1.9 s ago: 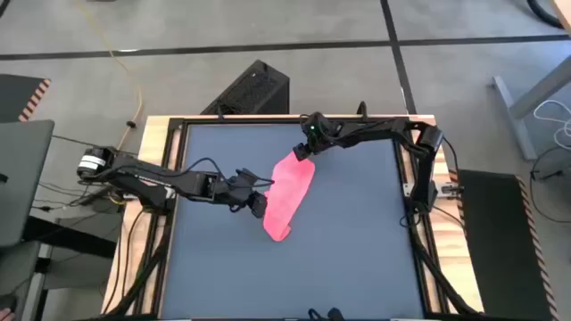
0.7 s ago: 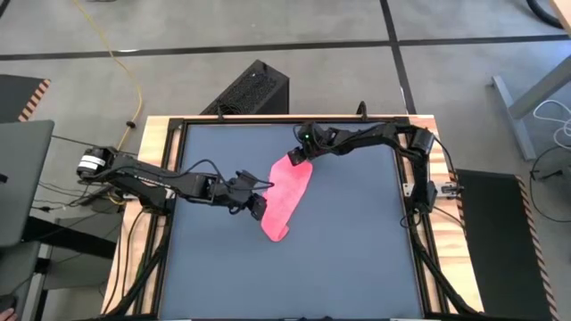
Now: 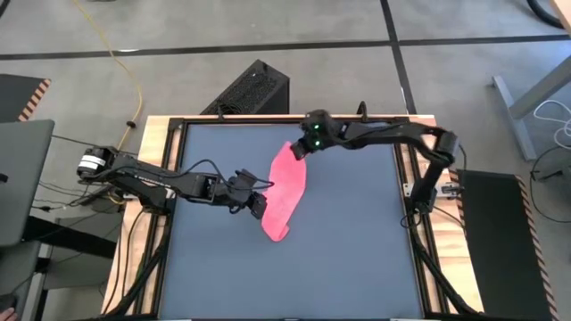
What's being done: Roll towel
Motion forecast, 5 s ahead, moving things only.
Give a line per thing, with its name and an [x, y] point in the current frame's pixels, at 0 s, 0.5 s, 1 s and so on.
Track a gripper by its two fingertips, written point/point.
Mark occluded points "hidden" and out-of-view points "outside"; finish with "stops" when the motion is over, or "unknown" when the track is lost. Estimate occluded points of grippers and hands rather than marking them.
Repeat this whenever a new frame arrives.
pink towel: [285, 190] [289, 177] [301, 185] [293, 168] [293, 172] [294, 166] [302, 152] [295, 192] [288, 199] [289, 188] [291, 179]
robot's left gripper: [265, 197]/[267, 198] [273, 187]/[274, 189] [278, 180]/[279, 182] [280, 182]/[281, 184] [281, 182]/[282, 184] [281, 186]/[282, 188] [281, 187]/[282, 189] [281, 190]/[282, 192] [281, 190]/[282, 192] [288, 169]/[289, 171] [290, 181]/[290, 183]
robot's right gripper: [290, 148]/[290, 148] [296, 146]/[296, 146] [297, 149]/[297, 149] [296, 143]/[296, 143] [296, 141]/[296, 141] [298, 133]/[298, 133] [300, 129]/[300, 129] [285, 180]/[285, 180] [280, 177]/[280, 172] [281, 157]/[280, 151] [291, 136]/[291, 132]

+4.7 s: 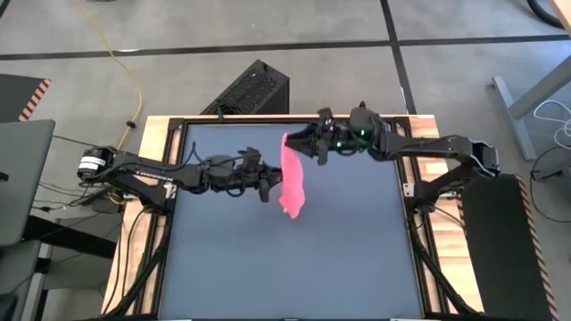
robot's left gripper: [289, 173]/[290, 175] [289, 185]/[289, 187] [288, 186]/[288, 188] [286, 188]/[287, 190] [275, 187]/[276, 188] [272, 191]/[273, 192] [271, 196]/[272, 198] stops
robot's right gripper: [287, 141]/[286, 136] [292, 146]/[292, 141] [294, 156]/[299, 148] [300, 178]/[306, 168] [300, 168]/[307, 165] [277, 169]/[285, 168] [279, 170]/[289, 168] [279, 167]/[290, 165] [276, 163]/[284, 160] [276, 180]/[282, 176] [284, 172]/[284, 172]

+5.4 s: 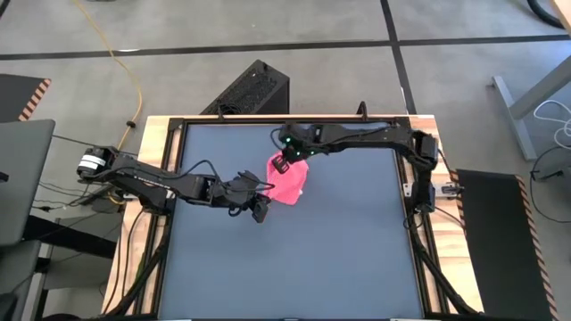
pink towel: [287, 177] [285, 175] [286, 191] [289, 200] [289, 200] [289, 200] [289, 200] [289, 200] [289, 182] [293, 150] [299, 154]
robot's left gripper: [270, 198]/[271, 200] [270, 197]/[271, 198] [270, 197]/[271, 198] [264, 193]/[266, 195] [263, 194]/[265, 196] [263, 195]/[265, 196] [264, 197]/[266, 198] [264, 197]/[266, 198] [264, 197]/[266, 198] [265, 194]/[267, 195] [282, 191]/[283, 194]
robot's right gripper: [282, 155]/[282, 155] [284, 145]/[285, 145] [286, 166]/[290, 161] [293, 175]/[302, 167] [283, 182]/[291, 175] [282, 188]/[289, 181] [284, 186]/[287, 183] [285, 184]/[285, 184] [293, 154]/[293, 154] [295, 118]/[295, 118] [291, 122]/[291, 122]

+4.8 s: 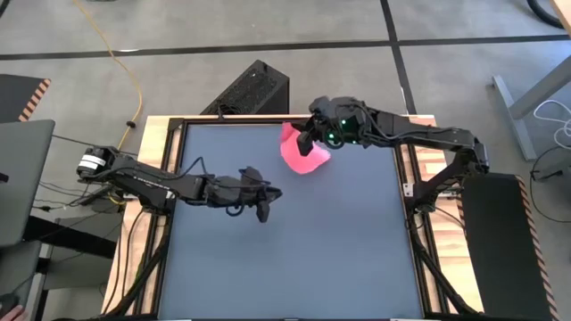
pink towel: [301, 150] [296, 162] [291, 175] [291, 177] [289, 174] [291, 184] stops
robot's left gripper: [282, 191]/[283, 193] [281, 192]/[283, 194] [281, 195]/[282, 197] [281, 194]/[282, 197] [280, 195]/[281, 197] [280, 196]/[281, 198] [279, 196]/[280, 198] [261, 210]/[262, 211] [266, 205]/[267, 205] [264, 196]/[266, 196] [266, 198]/[268, 198]
robot's right gripper: [293, 124]/[293, 124] [281, 121]/[281, 121] [291, 132]/[291, 132] [288, 147]/[288, 147] [283, 148]/[283, 147] [289, 144]/[292, 138] [294, 166]/[303, 156] [299, 188]/[309, 179] [297, 193]/[307, 184] [297, 189]/[306, 180] [298, 184]/[307, 175]

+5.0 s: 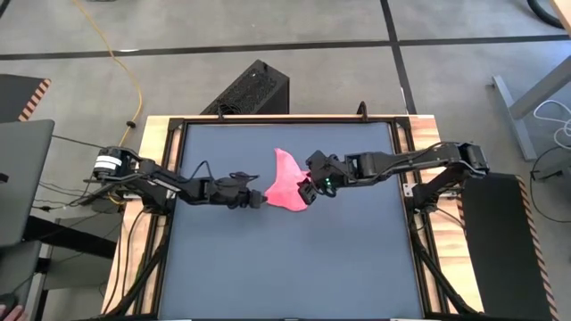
robot's left gripper: [266, 198]/[268, 198] [264, 195]/[267, 196] [264, 194]/[268, 195] [268, 192]/[268, 192] [262, 195]/[266, 196] [268, 195]/[274, 196] [288, 199]/[289, 200] [283, 178]/[283, 178] [281, 165]/[281, 165] [282, 162]/[282, 162] [284, 155]/[284, 155]

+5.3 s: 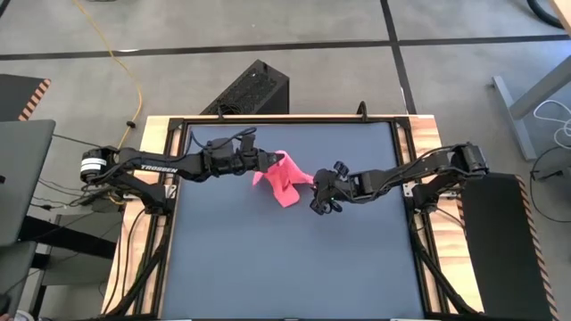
pink towel: [284, 177] [285, 177] [284, 177] [284, 177] [285, 169] [286, 149] [283, 183] [285, 197] [289, 206] [288, 210] [280, 206]
robot's left gripper: [284, 154]/[284, 154] [284, 155]/[284, 155] [285, 153]/[285, 153] [285, 155]/[285, 155] [285, 150]/[285, 150] [260, 133]/[260, 133] [249, 157]/[249, 157] [260, 192]/[260, 192] [254, 195]/[254, 195] [248, 189]/[248, 189] [241, 188]/[241, 188]
robot's right gripper: [311, 189]/[317, 180] [311, 186]/[317, 178] [309, 192]/[314, 184] [309, 185]/[314, 178] [312, 178]/[312, 178] [330, 155]/[330, 154] [331, 177]/[331, 177] [336, 214]/[336, 214] [347, 210]/[347, 209] [338, 190]/[338, 190] [325, 186]/[325, 186]

